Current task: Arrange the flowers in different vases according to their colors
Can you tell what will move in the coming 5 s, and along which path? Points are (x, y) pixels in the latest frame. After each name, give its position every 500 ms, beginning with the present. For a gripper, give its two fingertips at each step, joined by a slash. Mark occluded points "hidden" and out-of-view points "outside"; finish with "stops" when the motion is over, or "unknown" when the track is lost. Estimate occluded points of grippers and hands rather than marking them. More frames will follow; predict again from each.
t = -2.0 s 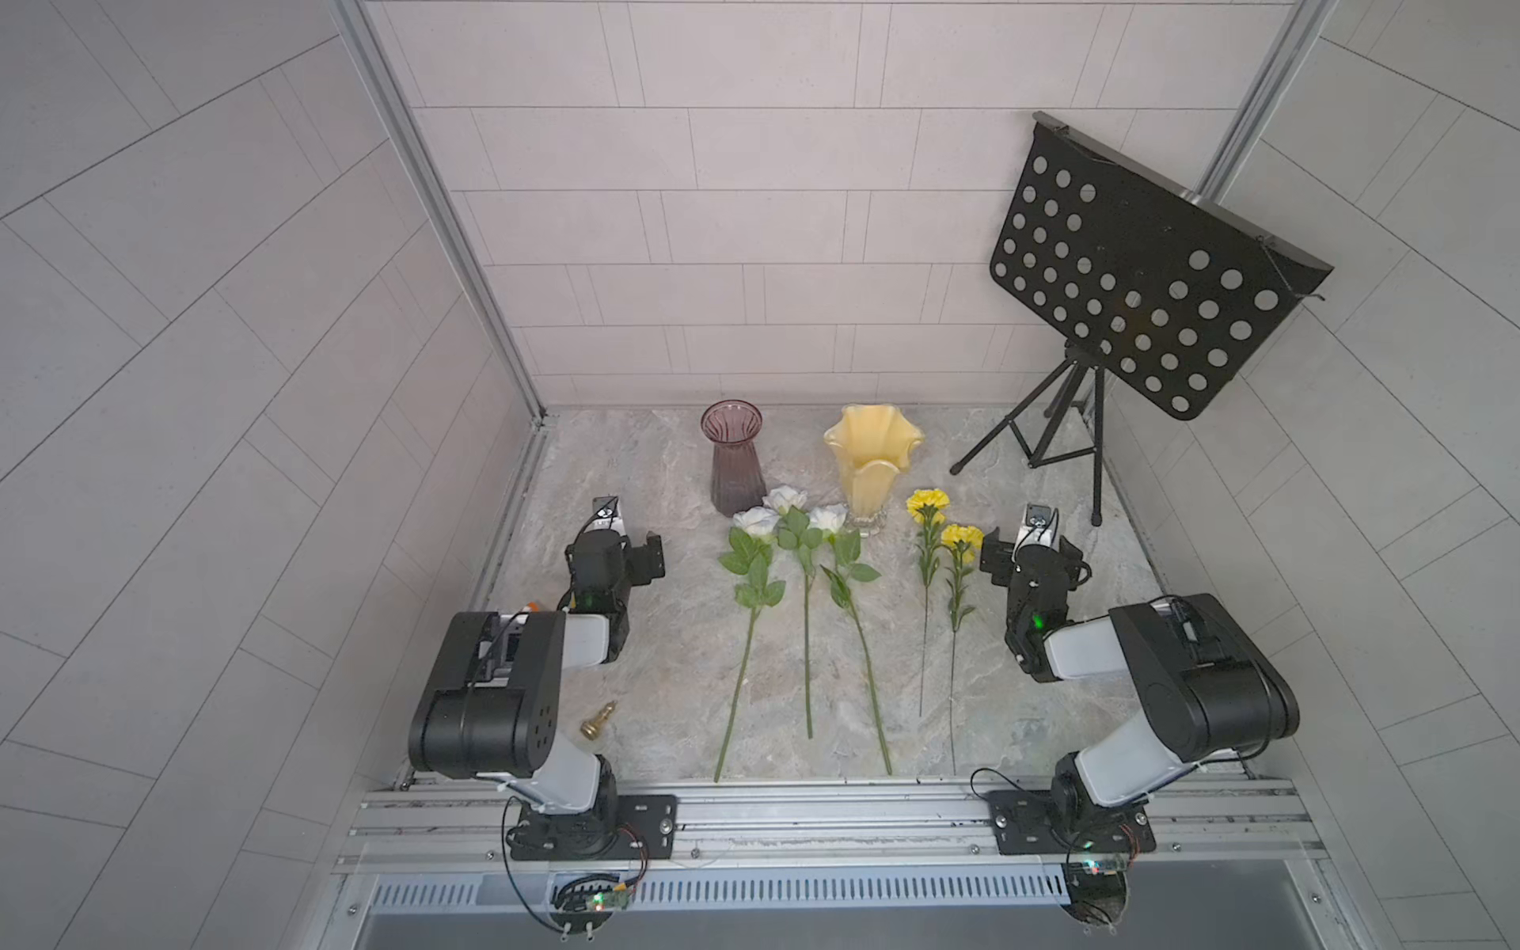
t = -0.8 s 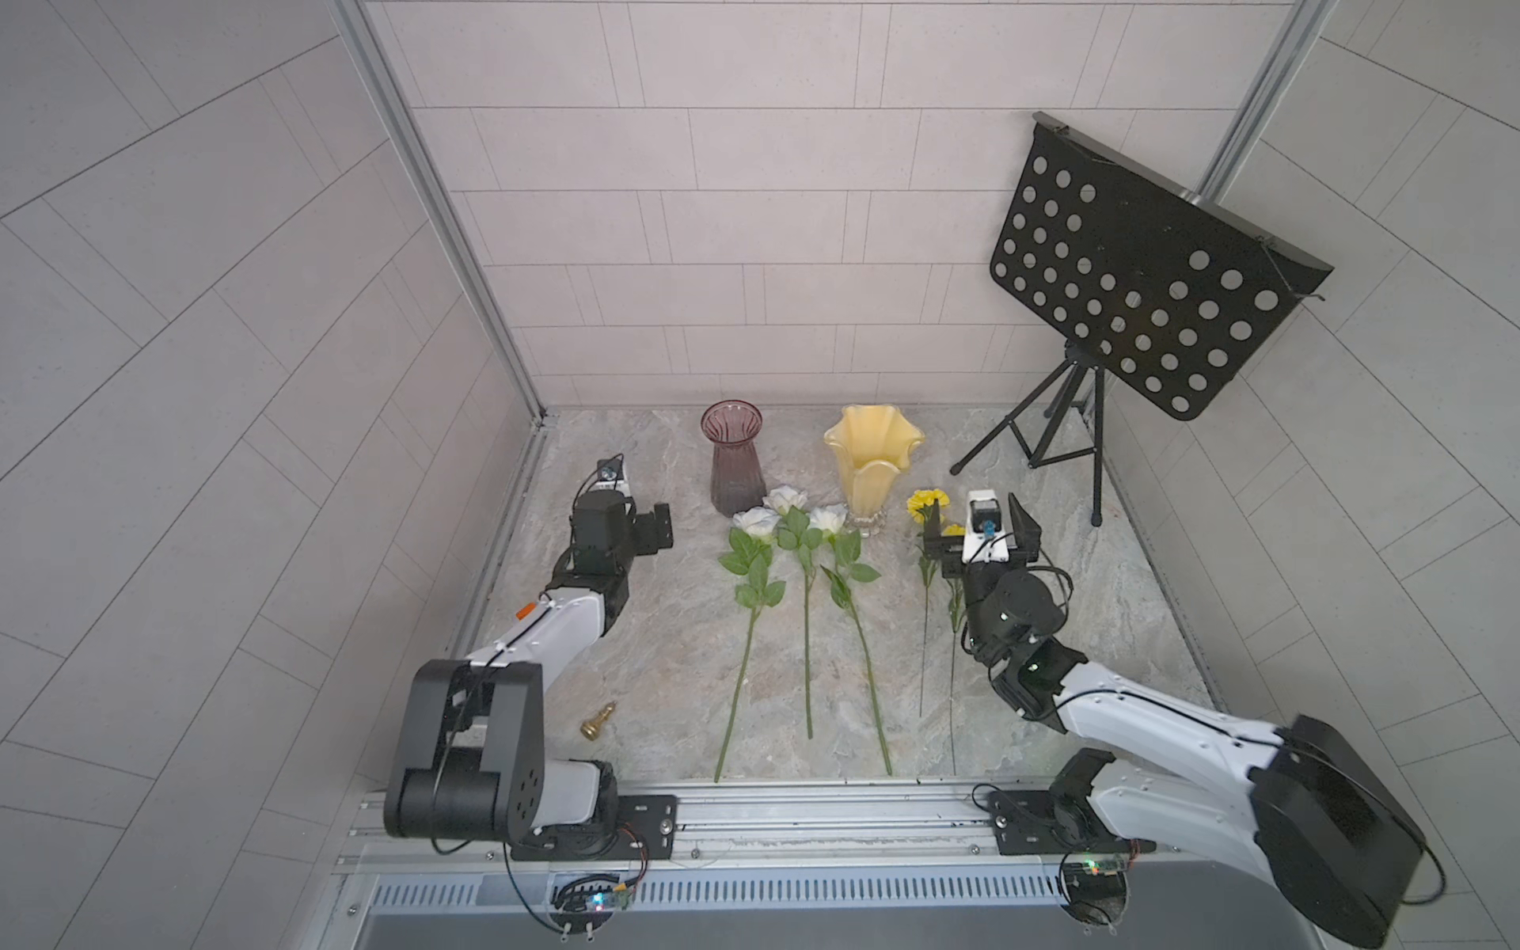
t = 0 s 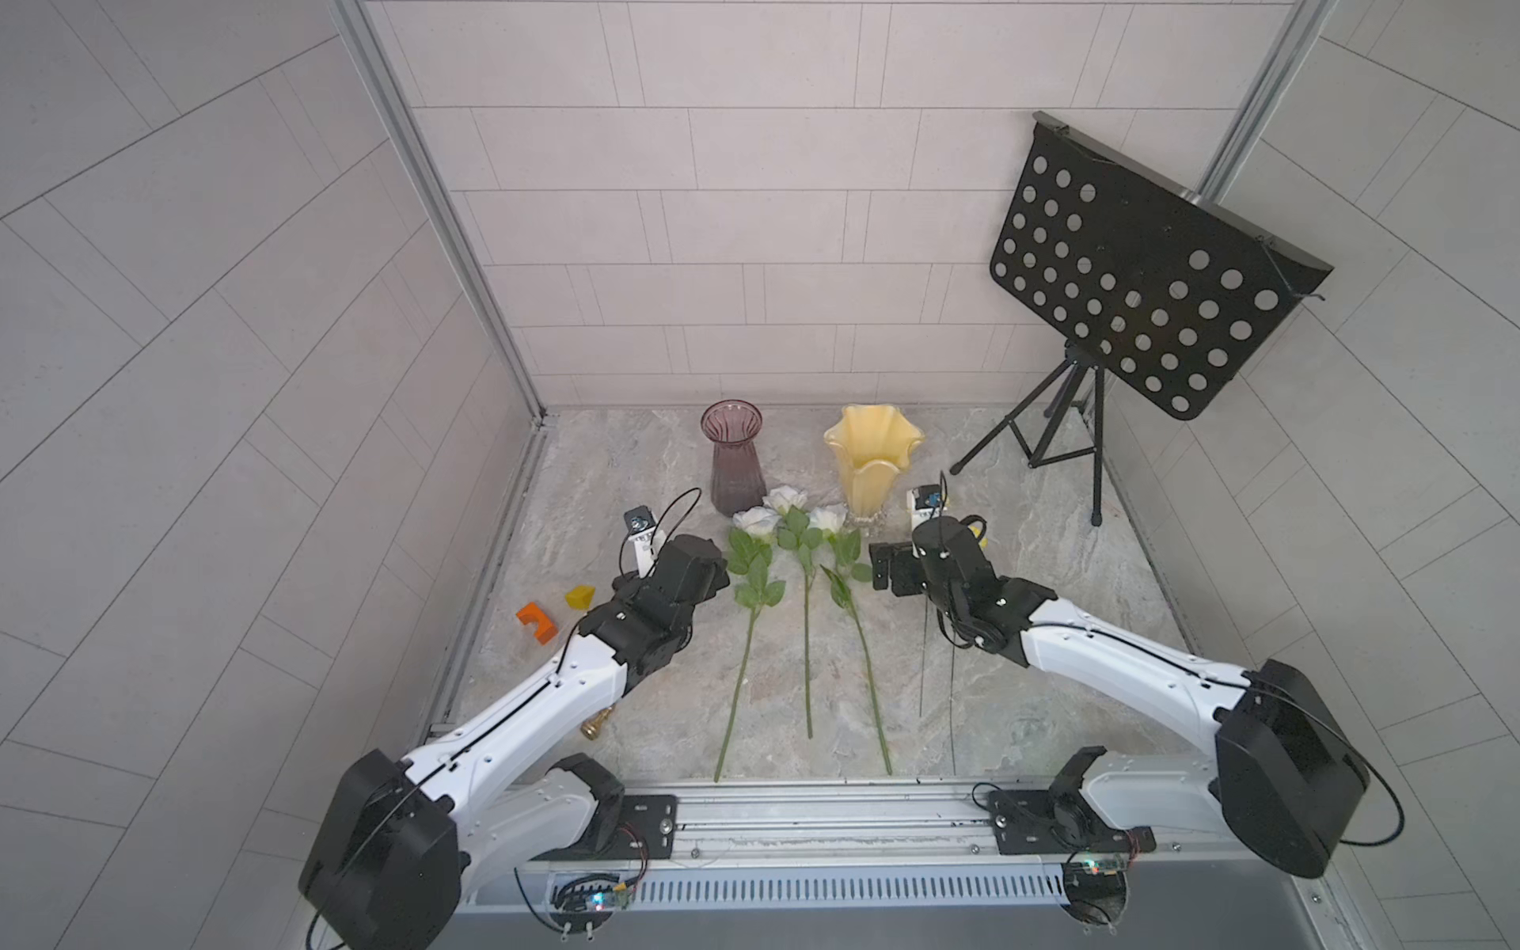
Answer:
white rose: (855, 629) (855, 629) (855, 629) (860, 622) (864, 574) (900, 446) (942, 305) (914, 333) (900, 384) stops
left gripper: (627, 565)/(708, 541) (639, 589)/(722, 563) (627, 579)/(715, 549) (609, 589)/(696, 545) (604, 599)/(690, 552) (665, 574)/(753, 565) (715, 572)/(803, 585) (722, 568)/(812, 583) (694, 566)/(788, 568) (643, 583)/(736, 565) (600, 614)/(687, 563)
right gripper: (874, 549)/(948, 537) (853, 577)/(903, 560) (848, 622)/(879, 610) (849, 609)/(863, 604) (864, 574)/(876, 570) (893, 484)/(907, 484) (908, 373)/(922, 373) (890, 369)/(905, 369) (882, 392)/(914, 393) (866, 442)/(921, 438) (812, 564)/(850, 555)

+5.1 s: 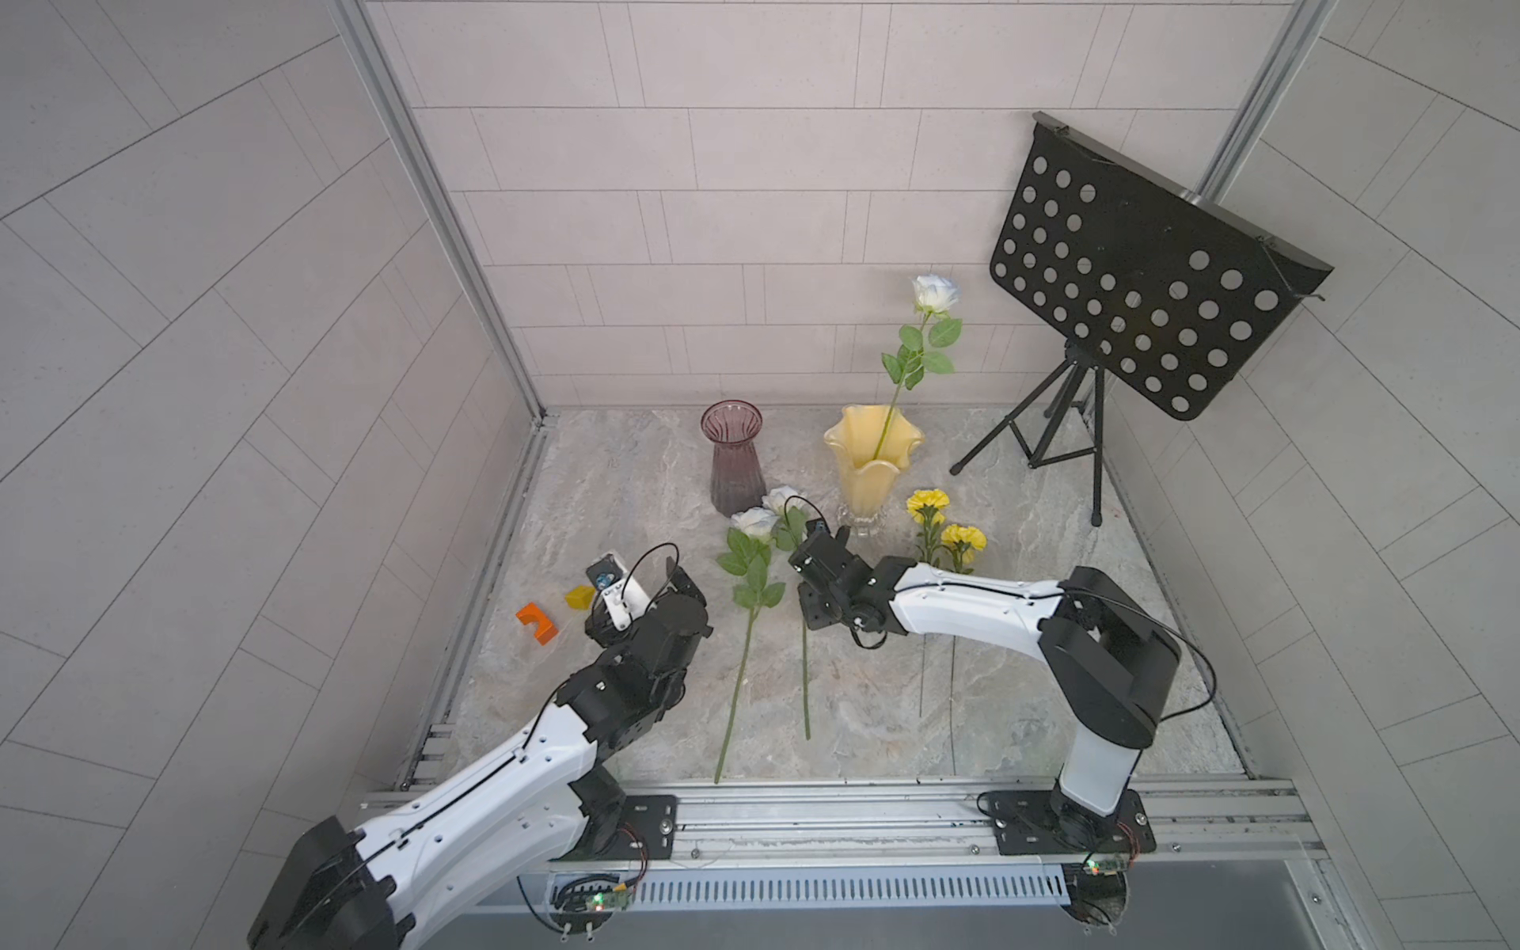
white rose: (800, 603) (806, 603) (814, 600) (821, 595) (841, 604) (850, 579) (848, 468) (862, 344) (869, 317) (850, 366) (843, 392)
left gripper: (589, 622)/(674, 563) (592, 619)/(680, 563) (606, 609)/(695, 563) (630, 596)/(720, 568) (634, 594)/(725, 568) (640, 590)/(733, 571) (698, 574)/(790, 581) (739, 572)/(827, 593) (736, 572)/(823, 590) (696, 578)/(782, 575) (610, 589)/(698, 546)
right gripper: (798, 596)/(831, 587) (796, 598)/(820, 591) (805, 595)/(819, 590) (811, 587)/(825, 582) (825, 588)/(839, 583) (839, 562)/(853, 560) (853, 475)/(865, 479) (866, 355)/(878, 355) (869, 320)/(882, 318) (850, 366)/(878, 366) (843, 392)/(902, 397)

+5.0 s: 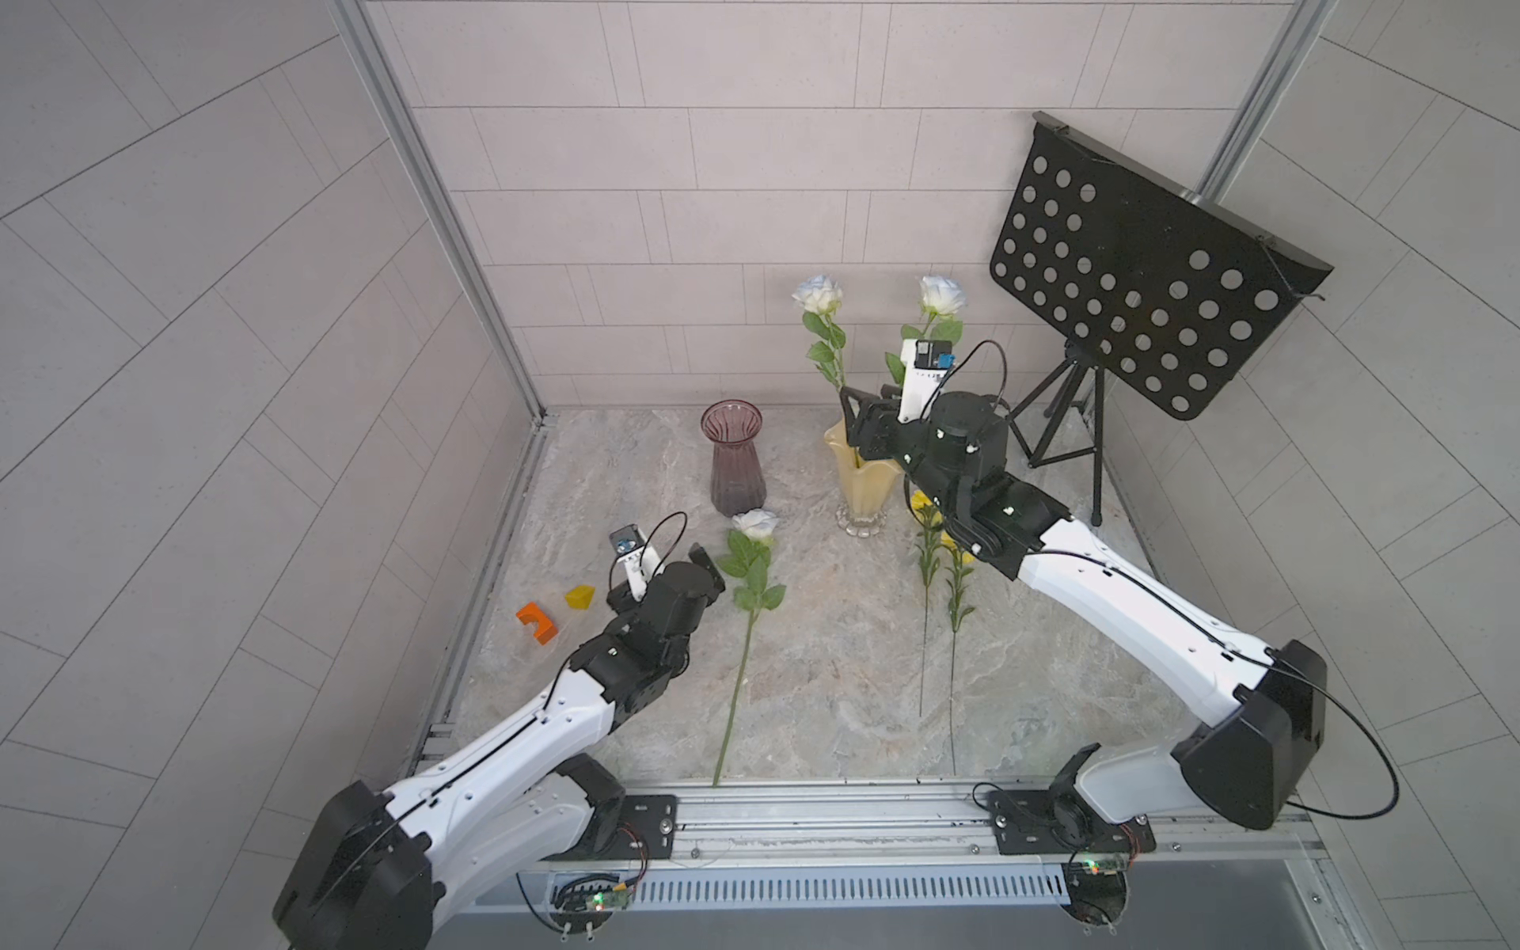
white rose: (748, 632) (748, 632) (748, 632) (771, 629) (793, 627) (801, 628) (811, 629) (826, 629) (848, 594) (895, 445) (901, 357)
left gripper: (610, 589)/(698, 546) (572, 629)/(653, 560) (575, 629)/(656, 563) (576, 628)/(658, 564) (577, 627)/(661, 565) (603, 611)/(691, 565) (639, 589)/(730, 565) (649, 581)/(744, 562) (658, 575)/(752, 562) (735, 577)/(818, 596) (764, 581)/(842, 606)
right gripper: (843, 392)/(903, 397) (777, 596)/(822, 582) (732, 625)/(762, 615) (760, 622)/(782, 615) (786, 620)/(800, 615) (795, 620)/(809, 615) (806, 620)/(820, 615) (816, 617)/(831, 612) (837, 585)/(851, 581) (886, 458)/(900, 457) (889, 382)/(904, 381)

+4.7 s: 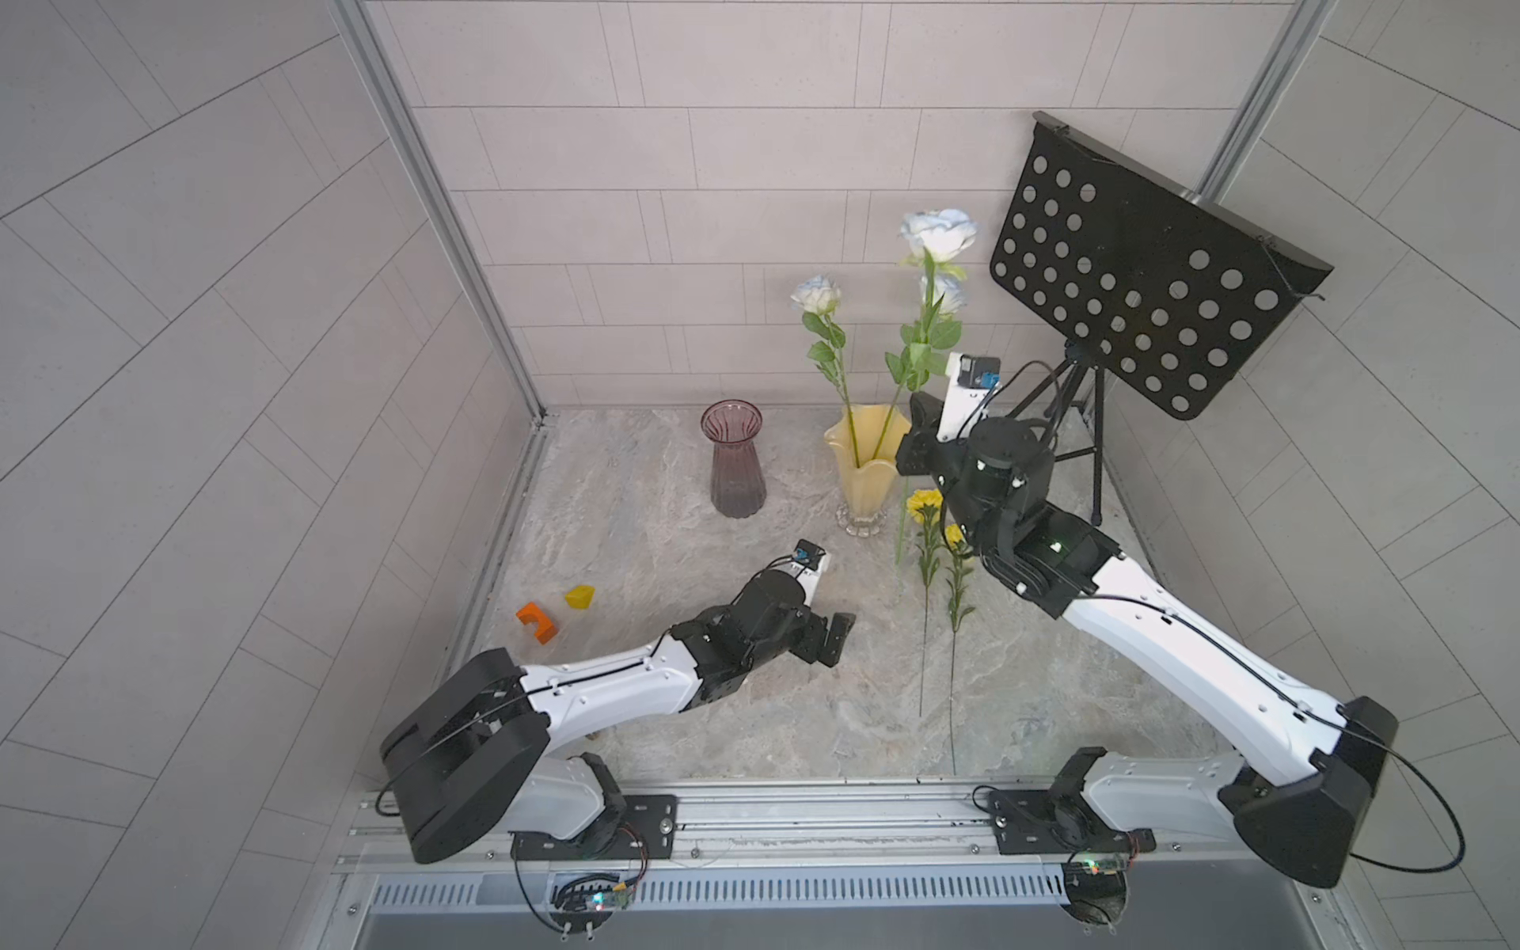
white rose: (924, 380) (890, 346) (868, 358) (874, 381) (890, 385) stops
yellow carnation: (957, 629) (957, 629) (957, 629) (957, 629) (957, 629) (957, 629) (957, 629) (956, 629) (964, 609) (916, 469) (814, 309)
left gripper: (777, 584)/(853, 617) (758, 579)/(837, 601) (751, 577)/(830, 592) (739, 573)/(823, 587) (660, 586)/(751, 566) (630, 593)/(725, 560) (647, 589)/(744, 565) (632, 591)/(725, 557) (597, 608)/(680, 552) (589, 616)/(670, 556) (601, 606)/(689, 556)
right gripper: (912, 399)/(926, 399) (878, 374)/(892, 372) (859, 363)/(873, 362) (872, 346)/(909, 352) (919, 416)/(984, 420) (949, 553)/(1004, 547) (945, 619)/(982, 613) (944, 626)/(967, 622) (957, 607)/(970, 605) (907, 483)/(921, 482) (804, 339)/(819, 339)

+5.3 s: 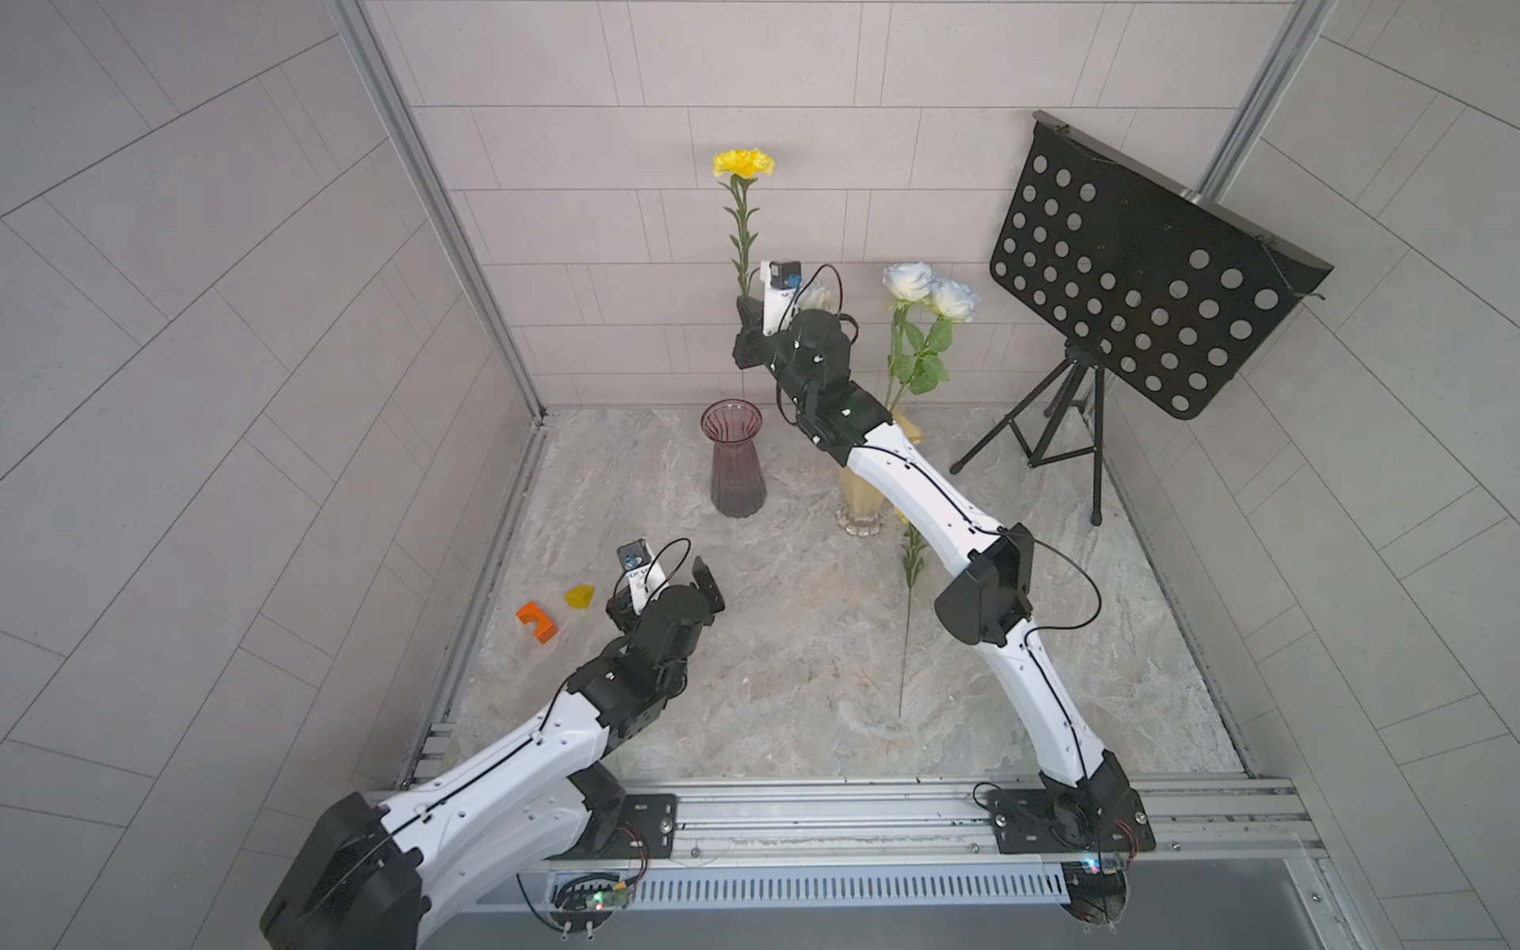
yellow carnation: (743, 285) (726, 325) (715, 381) (712, 403) stops
yellow carnation: (910, 594) (910, 594) (910, 594) (910, 594) (910, 594) (910, 594) (910, 594) (910, 594) (910, 594) (912, 585) (953, 526)
left gripper: (608, 601)/(698, 558) (602, 605)/(692, 556) (601, 606)/(691, 556) (612, 601)/(703, 558) (665, 584)/(759, 568) (730, 570)/(818, 582) (727, 570)/(815, 582) (723, 570)/(812, 581) (695, 576)/(787, 571) (628, 605)/(716, 560) (596, 622)/(679, 560)
right gripper: (739, 313)/(753, 313) (721, 339)/(735, 339) (702, 372)/(725, 366) (717, 387)/(758, 376) (809, 415)/(865, 400) (912, 553)/(957, 543) (899, 582)/(933, 575) (898, 586)/(926, 579) (900, 583)/(921, 579) (905, 576)/(919, 574) (942, 532)/(957, 530)

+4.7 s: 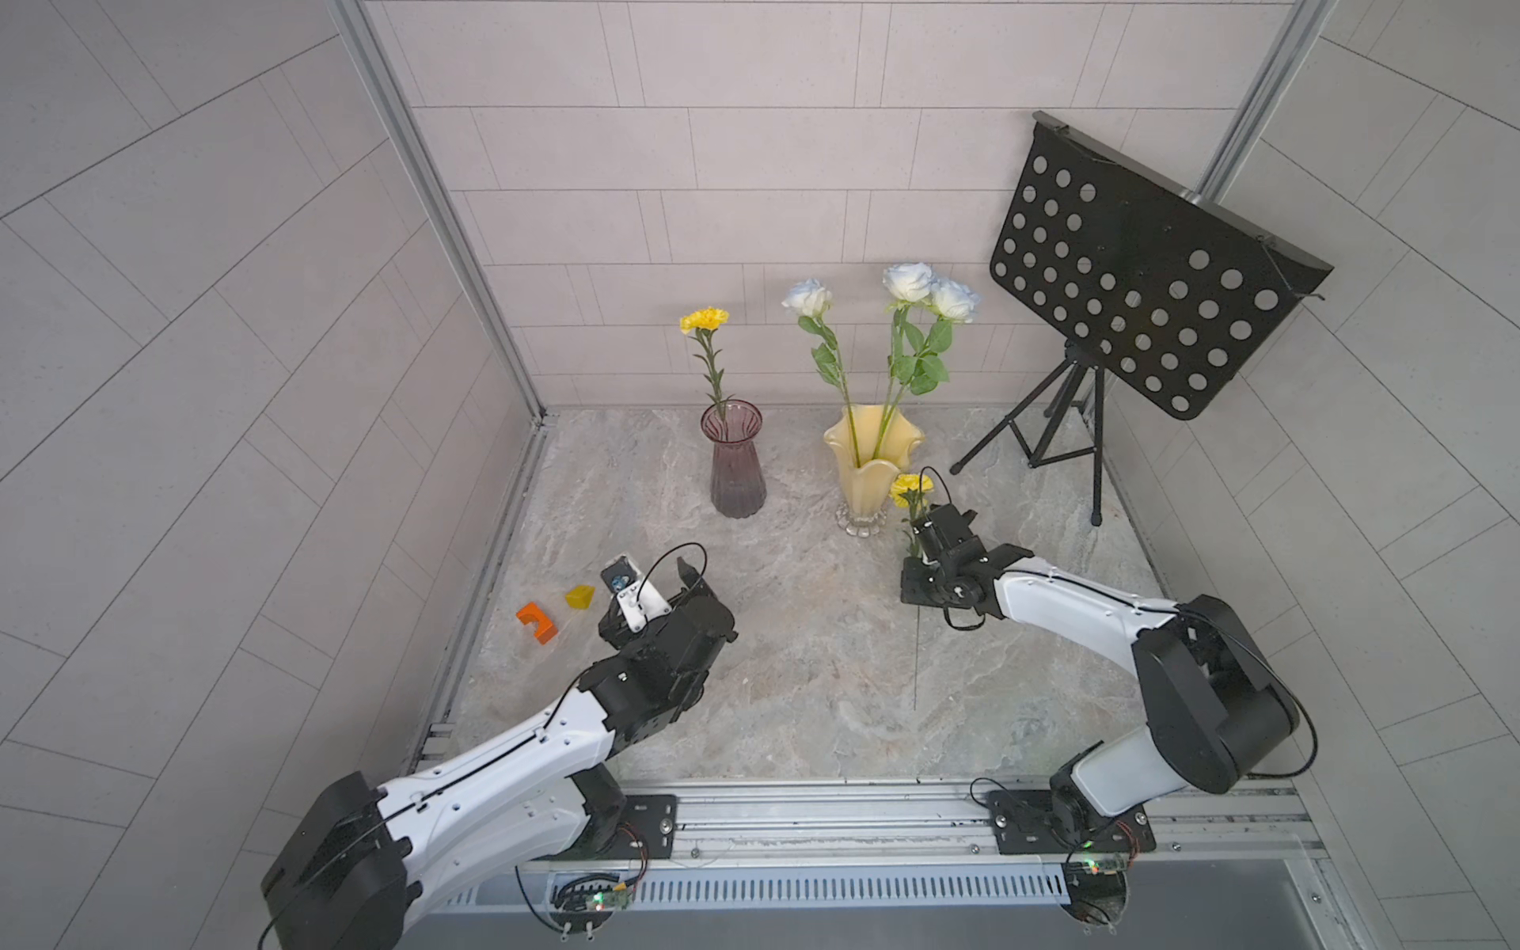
yellow carnation: (914, 579) (972, 500) (930, 380) (812, 294) (749, 296) (742, 330) (743, 378) (744, 401) stops
left gripper: (601, 622)/(684, 560) (594, 622)/(677, 560) (606, 602)/(693, 556) (622, 585)/(711, 556) (627, 582)/(716, 558) (627, 582)/(717, 558) (626, 582)/(716, 558) (619, 586)/(708, 555) (621, 585)/(710, 553) (636, 576)/(726, 555) (645, 572)/(735, 556)
right gripper: (907, 572)/(921, 570) (960, 511)/(974, 511) (917, 413)/(931, 413) (806, 331)/(820, 331) (745, 325)/(760, 325) (735, 356)/(749, 356) (730, 378)/(751, 378) (723, 358)/(772, 361) (790, 445)/(863, 435) (897, 524)/(976, 514) (989, 516)/(1039, 507)

